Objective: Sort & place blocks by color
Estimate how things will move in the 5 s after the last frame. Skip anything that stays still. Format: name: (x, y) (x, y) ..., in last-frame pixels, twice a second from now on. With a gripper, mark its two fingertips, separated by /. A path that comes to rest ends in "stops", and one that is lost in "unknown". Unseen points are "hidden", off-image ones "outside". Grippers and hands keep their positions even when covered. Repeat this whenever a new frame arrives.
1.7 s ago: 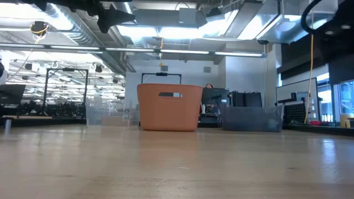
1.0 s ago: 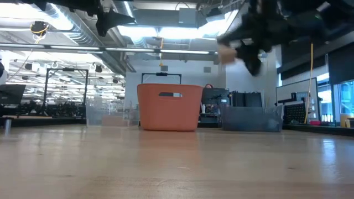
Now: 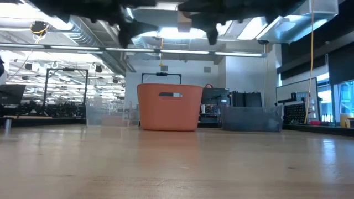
reddish wooden block: (184, 21) (172, 19) (167, 18) (153, 22) (119, 7) (117, 4) (121, 44) (116, 100) (118, 115) (120, 118) (120, 118)
robot's left gripper: (157, 27)/(156, 5) (172, 28)/(172, 5) (175, 24)/(176, 10) (169, 31)/(169, 22) (127, 11)/(128, 4) (123, 6)/outside (127, 42)/(131, 38) (119, 105)/(124, 104) (113, 111)/(122, 110) (126, 93)/(138, 87) (141, 22)/(147, 5)
robot's right gripper: (179, 10)/(180, 19) (167, 2)/(167, 12) (164, 1)/(164, 12) outside/(175, 21) (216, 11)/(216, 38) outside/(212, 15) outside/(212, 17) outside/(213, 26) stops

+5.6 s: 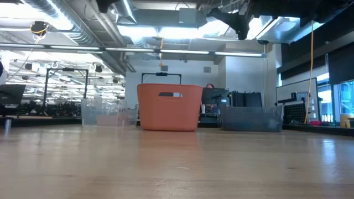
robot's left gripper: outside outside (95, 16)/(95, 16) (93, 48)/(93, 48) (93, 51)/(93, 51) stops
robot's right gripper: outside/(212, 15) outside/(212, 14) outside/(212, 13) outside/(212, 12) outside outside (278, 16)/(278, 16) (273, 39)/(273, 39) (275, 53)/(275, 53) (280, 50)/(279, 51) (280, 50)/(279, 51)

